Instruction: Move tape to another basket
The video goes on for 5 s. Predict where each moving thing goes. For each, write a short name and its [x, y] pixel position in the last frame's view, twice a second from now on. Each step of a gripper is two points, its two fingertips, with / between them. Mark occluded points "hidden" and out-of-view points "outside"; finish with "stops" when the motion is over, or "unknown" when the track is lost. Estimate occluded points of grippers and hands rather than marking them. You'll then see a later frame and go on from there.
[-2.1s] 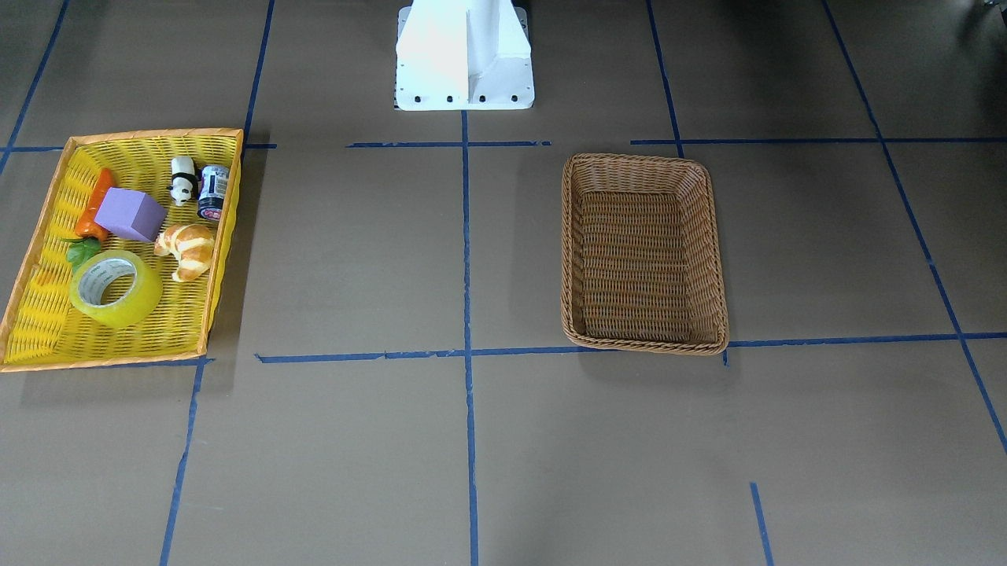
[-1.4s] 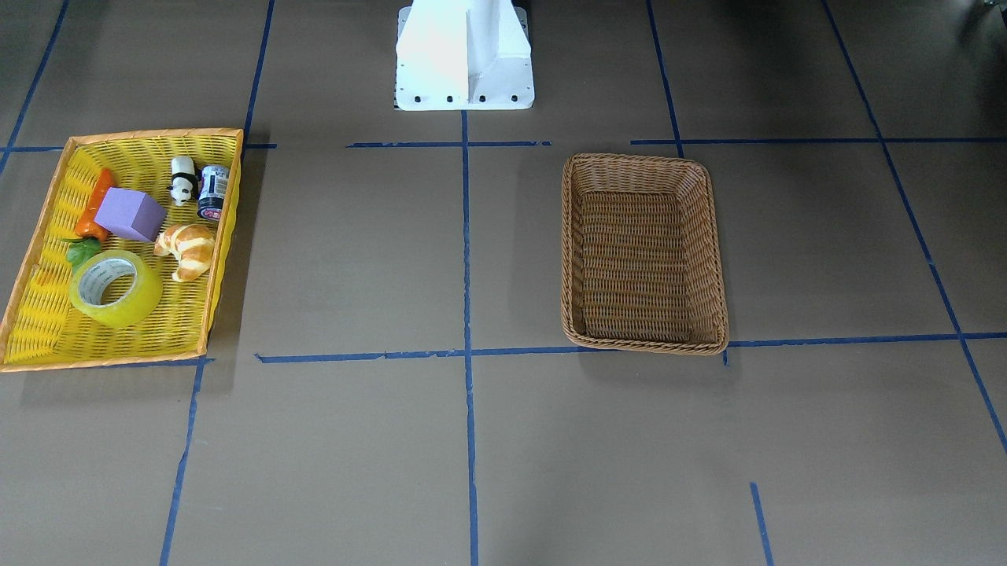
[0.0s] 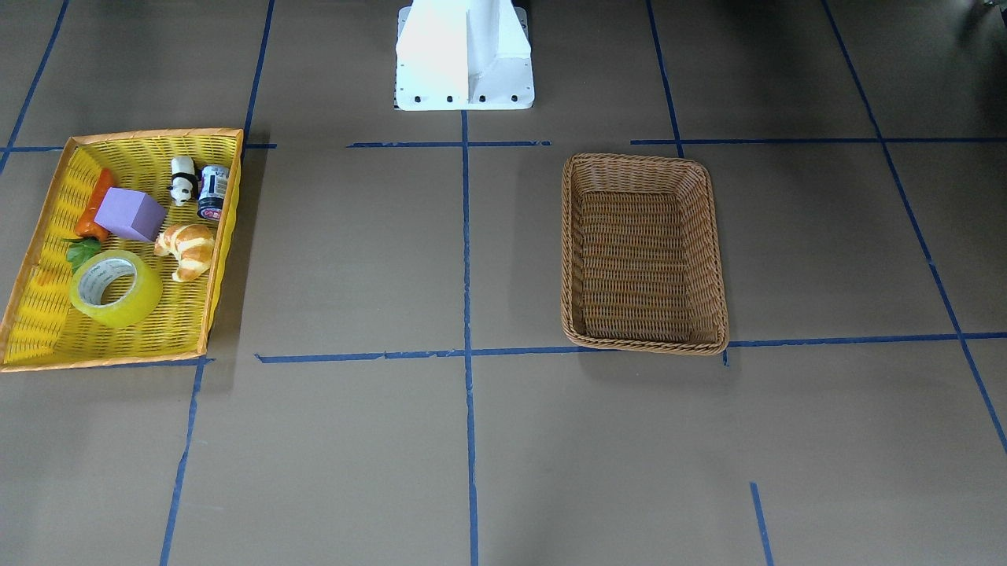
yellow tape roll: [116, 288] [116, 288] [116, 288] [116, 288] [116, 288] [115, 287] [111, 282] [120, 277] [152, 266] [239, 221] [327, 176]
robot's left gripper: outside outside outside outside outside outside outside outside outside [940, 239]/[886, 227] [772, 221]/[736, 205]
robot's right gripper: outside [71, 285]/[6, 292] [106, 288]/[45, 295] [116, 288]/[56, 293] [119, 286]/[60, 289] [121, 285]/[68, 288] [104, 286]/[92, 287] [76, 287]/[64, 289] [151, 277]/[140, 279] [259, 242]/[250, 245] [328, 198]/[322, 204]

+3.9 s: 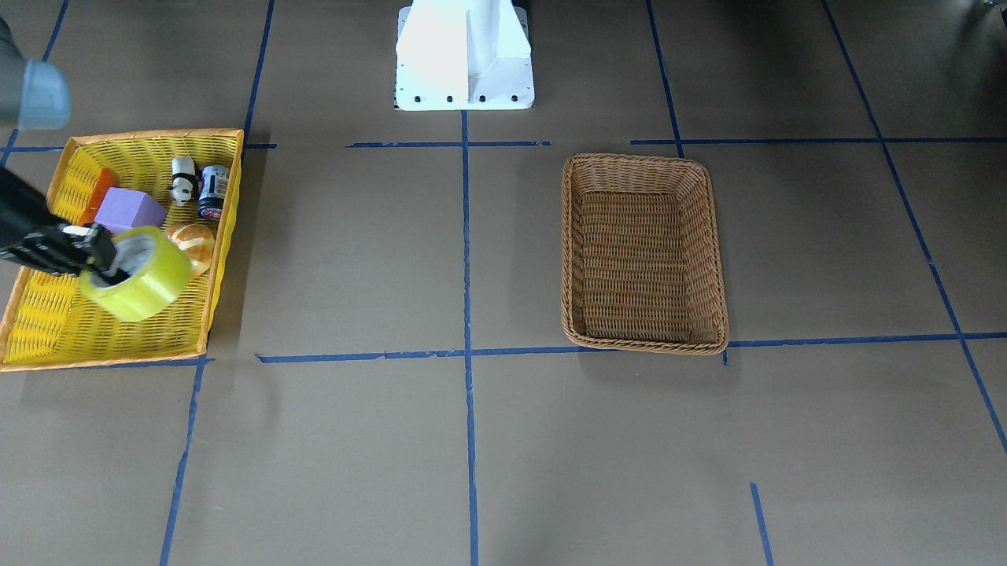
yellow tape roll: [137, 274] [224, 229] [311, 184] [374, 121] [427, 58] [455, 34] [479, 14] [481, 13] stops
robot's left gripper: outside [969, 237]/[912, 225] [794, 227]/[756, 212] [672, 175]/[657, 151] [587, 81]/[587, 46] [534, 29]/outside [509, 17]/outside [490, 3]/outside outside outside outside
robot's right gripper: [125, 284]/[114, 285] [246, 248]/[237, 251] [315, 207]/[308, 212] [385, 151]/[381, 158] [439, 80]/[436, 89] [480, 34]/[477, 44] [487, 28]/[484, 37] [489, 27]/[486, 36] [491, 26]/[488, 35] [491, 19]/[486, 36] outside/[473, 45]

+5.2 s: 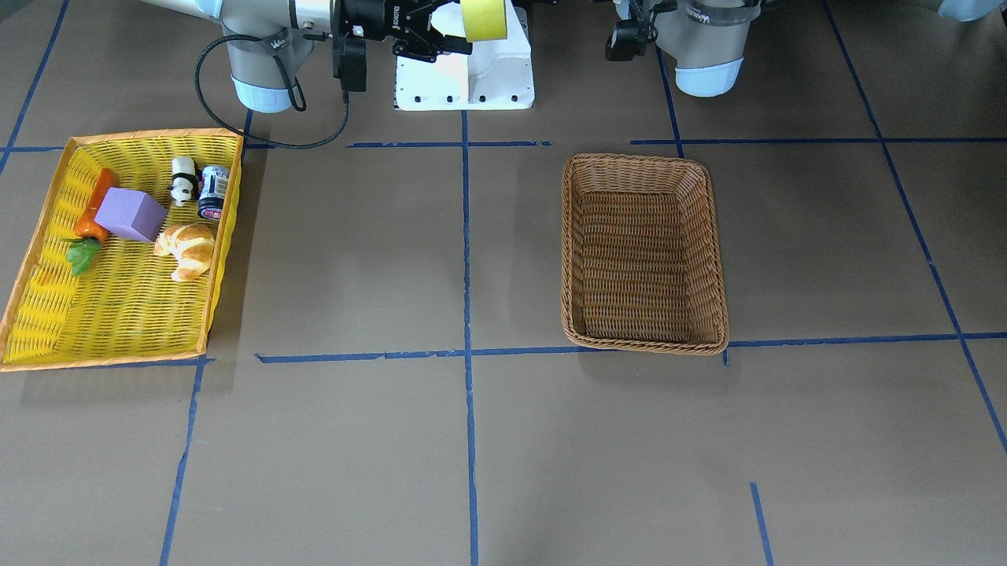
yellow tape roll: [485, 5] [527, 53] [570, 100] [608, 146] [625, 181] [641, 217] [646, 234] [645, 242] stops
robot's left gripper: outside outside [568, 75]/[565, 69] [592, 145]/[585, 140] [618, 198]/[608, 196] [626, 221]/[615, 219] [625, 231]/[614, 229] [655, 230]/[612, 224] [753, 212]/[689, 199] [893, 199]/[827, 188] outside/[965, 186]
robot's right gripper: outside/[473, 45] [483, 2]/[470, 47] [457, 57]/[437, 101] [400, 169]/[355, 201] [288, 258]/[223, 276] [154, 264]/[80, 284] [54, 262]/outside [14, 254]/outside outside outside outside

